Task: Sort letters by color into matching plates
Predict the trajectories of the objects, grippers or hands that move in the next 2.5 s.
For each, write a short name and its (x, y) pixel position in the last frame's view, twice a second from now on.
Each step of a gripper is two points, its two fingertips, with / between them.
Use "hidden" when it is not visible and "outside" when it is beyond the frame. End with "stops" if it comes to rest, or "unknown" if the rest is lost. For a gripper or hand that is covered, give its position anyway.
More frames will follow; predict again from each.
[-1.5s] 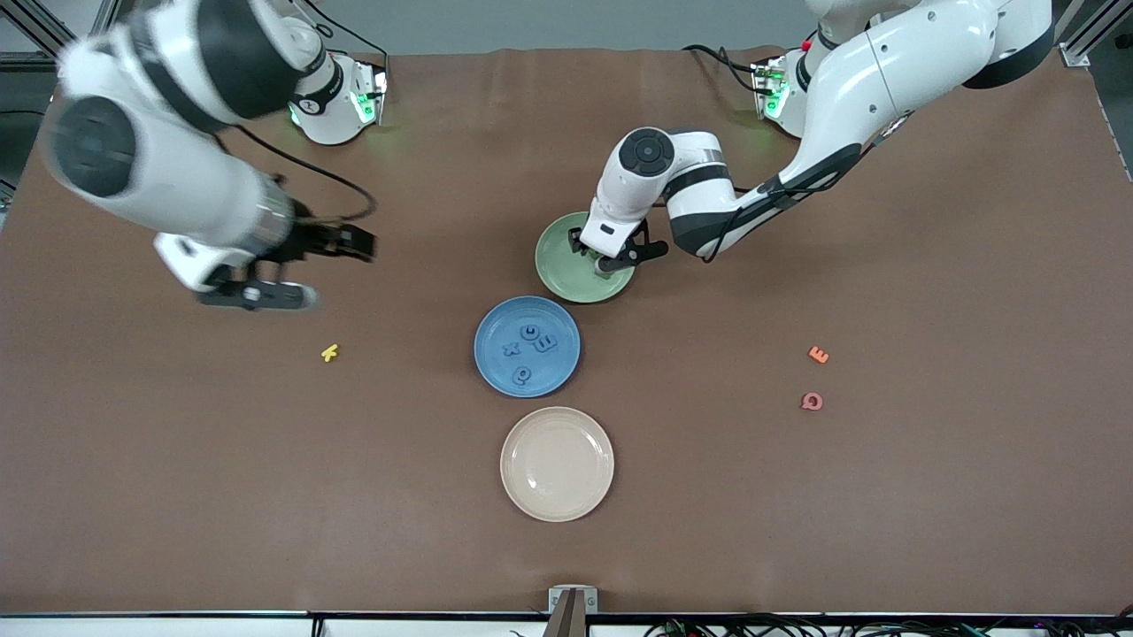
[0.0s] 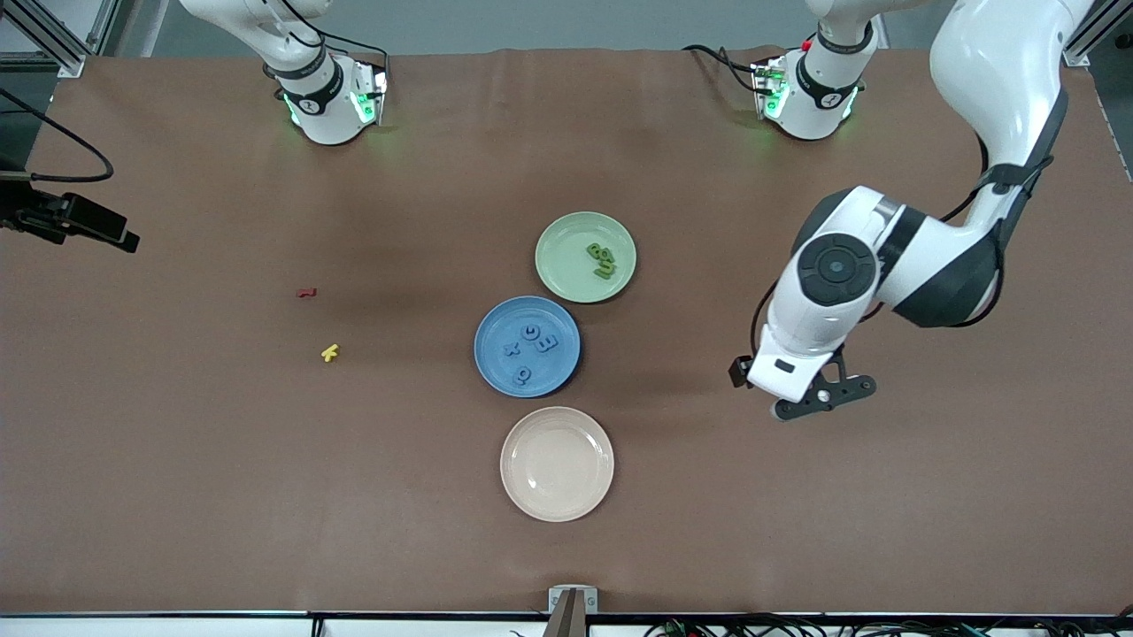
robot's left gripper: (750, 382)/(806, 366) (866, 346)/(931, 333) (961, 264)/(1035, 258) (977, 227)/(1050, 221) (972, 213)/(1046, 208) (967, 211)/(1042, 209)

